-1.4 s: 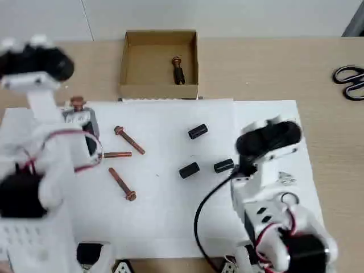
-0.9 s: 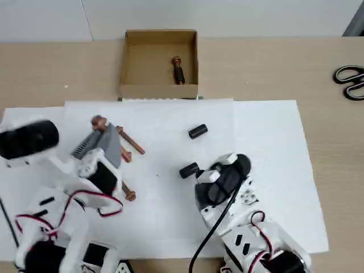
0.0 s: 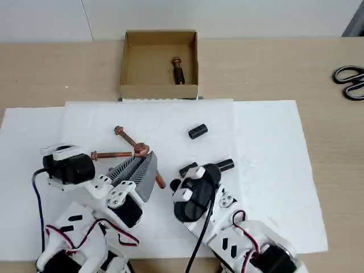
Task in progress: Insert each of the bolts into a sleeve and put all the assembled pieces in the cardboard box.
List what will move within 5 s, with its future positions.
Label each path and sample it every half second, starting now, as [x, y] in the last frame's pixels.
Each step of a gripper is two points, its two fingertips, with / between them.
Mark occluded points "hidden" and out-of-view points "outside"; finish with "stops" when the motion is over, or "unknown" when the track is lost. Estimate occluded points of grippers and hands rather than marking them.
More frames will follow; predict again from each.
copper bolt: [151, 167] [157, 168] [162, 168] [166, 173] [168, 183] [170, 191] [173, 192] [179, 191] [185, 185] hidden hidden
left gripper: [138, 155]/[152, 151] [144, 156]/[158, 153] [150, 157]/[164, 154] [155, 162]/[169, 160] [157, 172]/[171, 172] [160, 180]/[175, 187] [156, 177]/[177, 198] [144, 171]/[161, 182] [130, 164]/[135, 165] [114, 157]/[119, 158] [111, 156]/[116, 156]
right gripper: [173, 193]/[185, 184] [172, 194]/[184, 185] [171, 196]/[182, 186] [170, 196]/[181, 187] [170, 197]/[181, 187] [170, 197]/[181, 187] [170, 197]/[181, 187] [174, 196]/[186, 186] [189, 186]/[201, 177] [209, 173]/[222, 166] [209, 157]/[221, 151]

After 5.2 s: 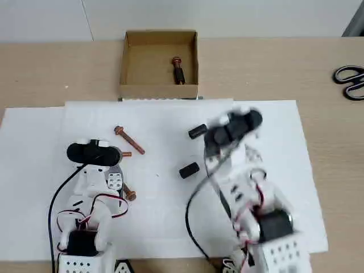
copper bolt: hidden hidden [179, 67] hidden [166, 75] stops
right gripper: [206, 150]/[219, 144] [187, 102]/[199, 96] [172, 75]/[183, 70] [166, 81]/[178, 76] [167, 84]/[182, 79] [170, 106]/[187, 103] [178, 123]/[195, 123] [183, 129]/[200, 132] [185, 129]/[201, 134] [187, 128]/[201, 134] [192, 127]/[204, 134]

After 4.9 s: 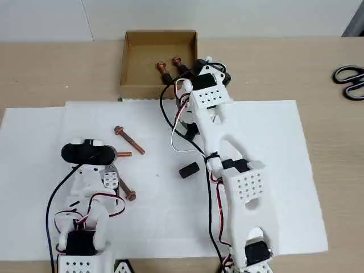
copper bolt: [129, 140] [129, 140] [129, 140] [129, 140] [129, 140] [129, 140] [129, 140] [130, 140] [130, 139] [126, 123] [106, 121]
black sleeve: [194, 131] [211, 133] [227, 134] [244, 166] [258, 189] [264, 194] [264, 194] [264, 194] [264, 194] hidden [250, 177]
left gripper: [105, 157]/[110, 158] [101, 157]/[106, 157] [97, 156]/[102, 156] [87, 149]/[94, 145] [90, 141]/[100, 133] [105, 137]/[119, 125] [112, 139]/[126, 127] [117, 139]/[129, 129] [123, 135]/[129, 132] [119, 119]/[125, 115] [95, 110]/[106, 105]
right gripper: [188, 127]/[200, 134] [204, 128]/[217, 135] [221, 129]/[234, 136] [238, 161]/[251, 169] [252, 182]/[265, 192] [258, 187]/[271, 197] [258, 187]/[271, 197] [258, 187]/[271, 197] [258, 187]/[271, 197] [251, 179]/[264, 185] [244, 179]/[258, 177]

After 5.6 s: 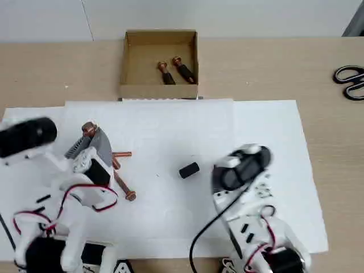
copper bolt: [102, 147] [134, 162] [155, 171] [159, 170] [161, 175] [163, 186] [166, 188] [167, 187] [172, 189] [189, 180] [209, 170]
left gripper: [86, 136]/[99, 127] [120, 149]/[133, 143] [142, 157]/[156, 153] [146, 155]/[160, 151] [149, 161]/[163, 157] [152, 173]/[165, 171] [155, 173]/[170, 174] [154, 170]/[167, 172] [154, 167]/[160, 170] [141, 167]/[147, 169] [126, 169]/[132, 170]
right gripper: [215, 173]/[227, 166] [185, 186]/[197, 178] [167, 194]/[179, 185] [166, 194]/[178, 185] [165, 194]/[178, 185] [165, 193]/[177, 183] [164, 192]/[176, 182] [165, 192]/[177, 182] [165, 192]/[178, 183] [181, 182]/[194, 176] [201, 170]/[214, 166]

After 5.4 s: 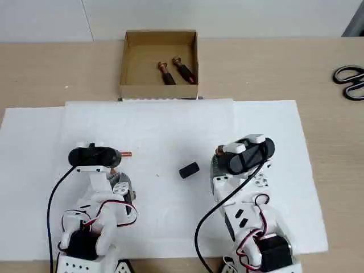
copper bolt: [167, 76] [167, 76] [167, 76] [167, 76] [160, 78] [156, 79] stops
black sleeve: [169, 80] [169, 80] [169, 80] [169, 80] [163, 82] [159, 83] stops
copper bolt: [225, 162] hidden hidden hidden hidden hidden [179, 76] stops
right gripper: [216, 160]/[229, 158] [201, 129]/[214, 125] [186, 97]/[198, 93] [173, 76]/[184, 72] [174, 78]/[186, 72] [174, 77]/[189, 71] [173, 81]/[187, 76] [173, 88]/[189, 85] [197, 115]/[212, 117] [209, 137]/[225, 140] [217, 158]/[233, 161]

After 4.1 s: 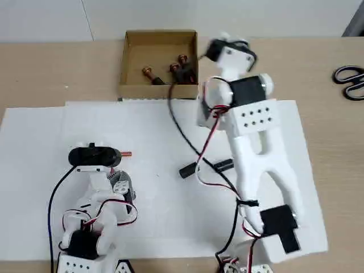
right gripper: [202, 121]/[218, 124] [210, 141]/[226, 144] [218, 160]/[234, 163] [216, 161]/[231, 167] [216, 161]/[229, 167] [216, 158]/[232, 165] [217, 159]/[232, 167] [216, 161]/[229, 171] [216, 161]/[228, 170] [215, 159]/[229, 167] [215, 156]/[231, 164]

